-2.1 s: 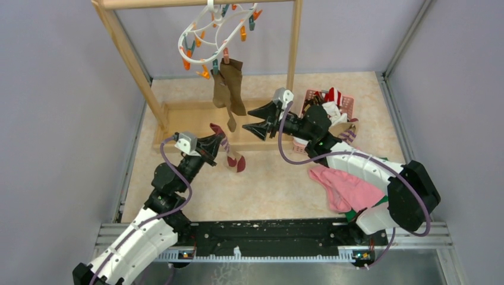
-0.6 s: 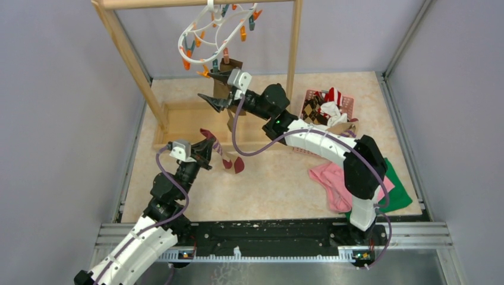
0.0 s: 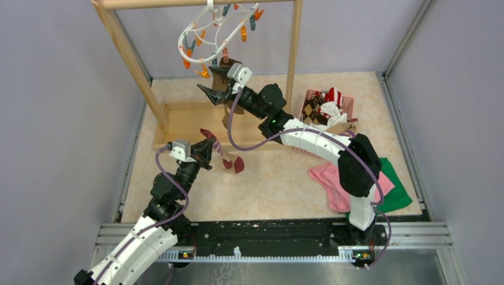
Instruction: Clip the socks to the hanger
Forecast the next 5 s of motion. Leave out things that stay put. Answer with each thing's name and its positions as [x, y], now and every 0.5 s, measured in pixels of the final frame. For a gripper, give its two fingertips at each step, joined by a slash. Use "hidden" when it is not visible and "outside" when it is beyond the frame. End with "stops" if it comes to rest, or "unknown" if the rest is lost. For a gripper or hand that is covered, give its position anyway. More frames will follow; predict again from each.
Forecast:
robot's right gripper: [197, 84]/[207, 69] [193, 79]/[205, 65] [192, 76]/[204, 64] [192, 75]/[204, 64] [195, 72]/[204, 64] [197, 69]/[203, 65] [196, 71]/[201, 66] [195, 73]/[201, 67] [193, 76]/[201, 67] [194, 73]/[201, 66] [198, 68]/[201, 65]

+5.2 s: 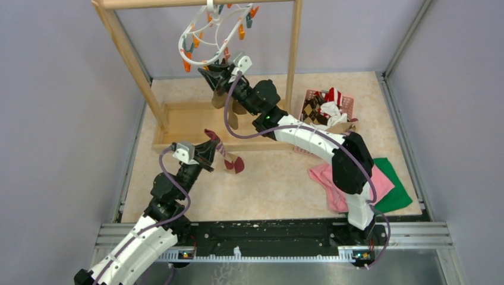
beige sock with maroon and purple stripes: [228, 154] [227, 147] [226, 139] [228, 129] [231, 122] [231, 121] [231, 119] [231, 117] [231, 114] stops
orange clip: [206, 70] [208, 72] [211, 74] [215, 76] [215, 77] [216, 77] [216, 77] [216, 77] [217, 76] [218, 75] [220, 73]
robot's left gripper: [218, 139]/[218, 139] [220, 132]/[220, 132] [219, 121]/[219, 121] [223, 110]/[223, 110] [223, 102]/[223, 102] [224, 98]/[224, 98] [222, 95]/[222, 95] [222, 92]/[222, 92] [223, 89]/[223, 89] stops
robot's right gripper: [199, 68]/[202, 65] [199, 68]/[202, 65] [204, 68]/[207, 65] [208, 68]/[210, 66] [208, 69]/[211, 66] [209, 69]/[211, 66] stops

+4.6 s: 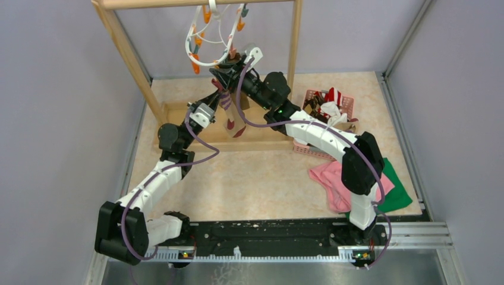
beige sock with maroon and purple stripes: [232, 112] [232, 112] [232, 112] [232, 111] [236, 127] [247, 150] [252, 162] [249, 166] [246, 166] [243, 162] [241, 159]
orange clip: [218, 75] [220, 72] [228, 72] [233, 69] [228, 72] [223, 75] [216, 74] [211, 74] stops
robot's left gripper: [223, 88]/[223, 88] [223, 87]/[223, 87] [223, 88]/[223, 88] [223, 91]/[223, 91] [229, 104]/[229, 104] [253, 144]/[253, 144] [256, 163]/[256, 163] [250, 163]/[250, 163] [230, 149]/[230, 149] [227, 144]/[227, 144] [235, 146]/[235, 146]
robot's right gripper: [210, 69]/[213, 66] [209, 72]/[216, 65] [210, 78]/[223, 66] [221, 75]/[232, 63] [221, 82]/[226, 69] [228, 101]/[232, 86] [244, 125]/[242, 103] [254, 146]/[245, 127] [233, 95]/[233, 79] [207, 99]/[210, 80] [202, 93]/[209, 77]

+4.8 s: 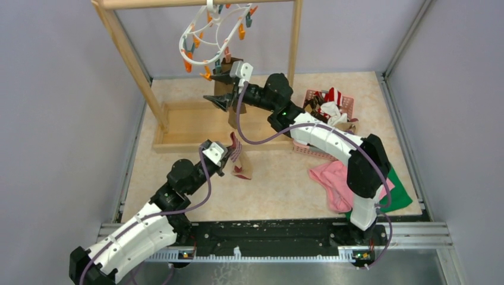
beige sock with maroon and purple stripes: [240, 159] [241, 159] [242, 159] [242, 159] [242, 159] [242, 159] [242, 159] [242, 159] [242, 159] [240, 156] [237, 149]
orange clip: [207, 73] [208, 73] [211, 73] [215, 73] [218, 73] [218, 73] [217, 73] [217, 73] [217, 73] [218, 74] [220, 75]
robot's left gripper: [234, 147]/[234, 147] [237, 147]/[237, 147] [238, 147]/[238, 147] [239, 148]/[239, 148] [239, 148]/[239, 148] [239, 148]/[239, 148] [240, 148]/[240, 148] [240, 149]/[240, 149] [240, 148]/[240, 148] [239, 147]/[239, 147] [224, 128]/[224, 128]
robot's right gripper: [203, 96]/[209, 79] [201, 88]/[210, 72] [199, 83]/[209, 67] [199, 78]/[210, 64] [199, 77]/[210, 63] [201, 77]/[210, 65] [201, 77]/[209, 66] [202, 76]/[211, 64] [204, 73]/[210, 65] [209, 67]/[211, 65] [211, 67]/[213, 65]

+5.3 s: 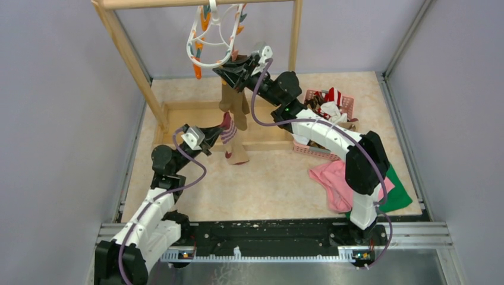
beige sock with maroon and purple stripes: [232, 141] [230, 133] [229, 124] [230, 114] [231, 108] [233, 106] [233, 106] [234, 106] [233, 107] [235, 103] [235, 100]
robot's left gripper: [224, 125]/[224, 125] [224, 116]/[224, 116] [222, 103]/[222, 103] [222, 91]/[222, 91] [221, 85]/[221, 85] [223, 82]/[223, 82] [222, 80]/[222, 80] [223, 80]/[223, 80] [222, 80]/[223, 80] [211, 85]/[222, 98] [211, 105]/[224, 119]
robot's right gripper: [214, 66]/[216, 65] [215, 67]/[217, 65] [216, 67]/[217, 65] [217, 67]/[218, 65] [216, 68]/[218, 66] [216, 68]/[217, 66] [217, 68]/[218, 66] [217, 67]/[218, 65] [214, 75]/[220, 61] [224, 91]/[234, 71] [242, 103]/[255, 82]

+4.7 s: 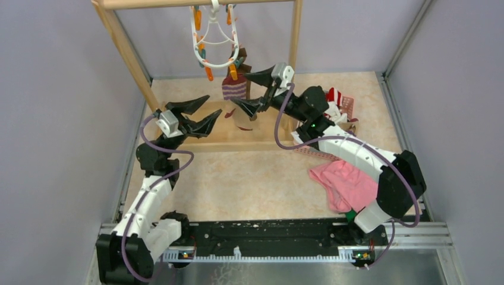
beige sock with maroon and purple stripes: [343, 131] [343, 131] [343, 131] [340, 133] [337, 135] [337, 135] [341, 128] [321, 125] [280, 131] [271, 131] [269, 130]
robot's left gripper: [209, 96]/[220, 108] [216, 118]/[227, 129] [216, 130]/[228, 139] [216, 132]/[228, 137] [217, 133]/[228, 136] [218, 134]/[229, 136] [224, 136]/[233, 141] [247, 145]/[251, 158] [262, 154]/[264, 167] [258, 147]/[263, 155] [259, 149]/[264, 153]
robot's right gripper: [232, 97]/[243, 75] [252, 107]/[267, 87] [292, 101]/[315, 97] [341, 117]/[360, 128] [352, 131]/[365, 140] [351, 130]/[354, 132] [354, 117]/[355, 117] [328, 111]/[328, 111] [279, 126]/[279, 126] [271, 123]/[271, 123] [269, 123]/[269, 123]

